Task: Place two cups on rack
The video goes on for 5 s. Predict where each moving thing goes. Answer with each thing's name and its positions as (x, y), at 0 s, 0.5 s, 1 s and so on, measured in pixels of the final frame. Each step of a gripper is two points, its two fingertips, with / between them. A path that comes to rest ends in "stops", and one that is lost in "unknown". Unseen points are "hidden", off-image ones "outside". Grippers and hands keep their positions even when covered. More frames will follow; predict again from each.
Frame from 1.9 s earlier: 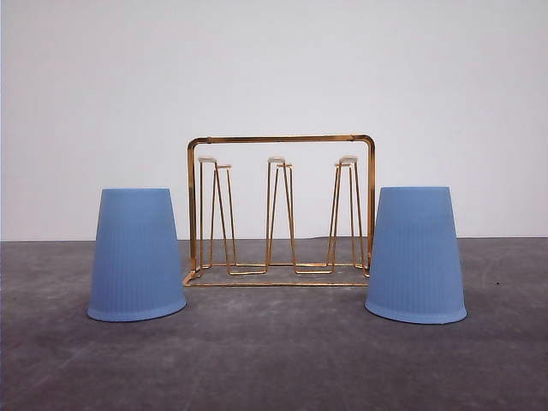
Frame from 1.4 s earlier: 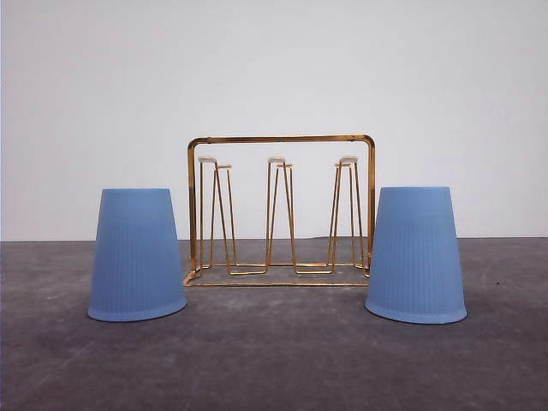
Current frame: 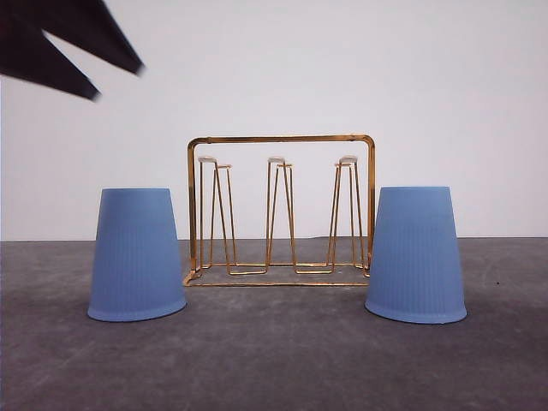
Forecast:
blue ribbed cup: (137, 255) (138, 255) (135, 221) (156, 131) (195, 101) (200, 164) (204, 202) stops
blue ribbed cup: (416, 255) (416, 255) (416, 255) (416, 255) (416, 255) (416, 255) (416, 255) (416, 255) (416, 255) (435, 242) (403, 127)
robot's left gripper: (107, 74)/(134, 53) (154, 219)/(186, 215) (160, 238)/(174, 237) (179, 102)/(193, 95) (214, 110)/(228, 105) (212, 200)/(247, 194) (159, 116)/(186, 102) (40, 167)/(74, 148) (25, 157)/(60, 138) (30, 154)/(66, 133) (29, 154)/(65, 133)
robot's right gripper: outside outside outside outside outside outside outside (502, 80)/(544, 99) (387, 191)/(431, 205) (393, 262)/(410, 266) (366, 123)/(382, 131)

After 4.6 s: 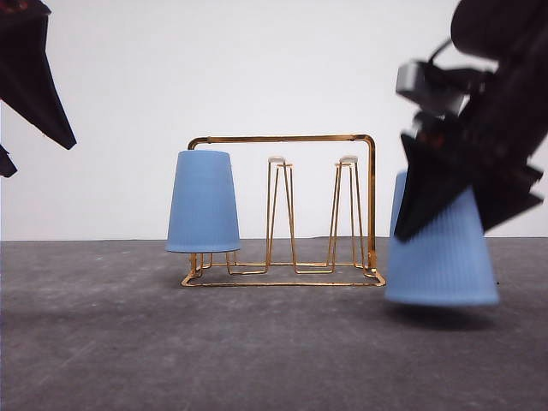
blue ribbed cup: (439, 239) (390, 108) (358, 111) (350, 177) (348, 202) stops
robot's left gripper: (29, 154)/(66, 133) (29, 154)/(65, 133) (29, 154)/(65, 134) (29, 154)/(65, 134) (29, 154)/(65, 134) (26, 157)/(63, 136) (27, 156)/(63, 136) (48, 144)/(48, 144) (54, 140)/(54, 140) outside outside
robot's right gripper: (403, 254)/(420, 259) (353, 99)/(369, 107) (332, 109)/(346, 114) (315, 202)/(342, 207) (318, 180)/(360, 190) (362, 78)/(406, 97) (434, 49)/(484, 79) (484, 161)/(489, 163) stops

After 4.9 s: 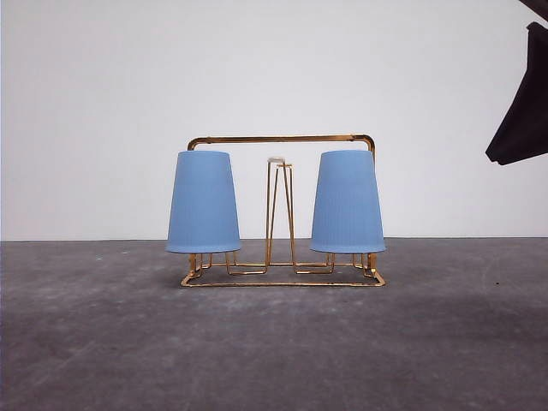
robot's right gripper: (484, 161)/(489, 163) (484, 161)/(488, 163) (521, 158)/(525, 159) outside outside stops

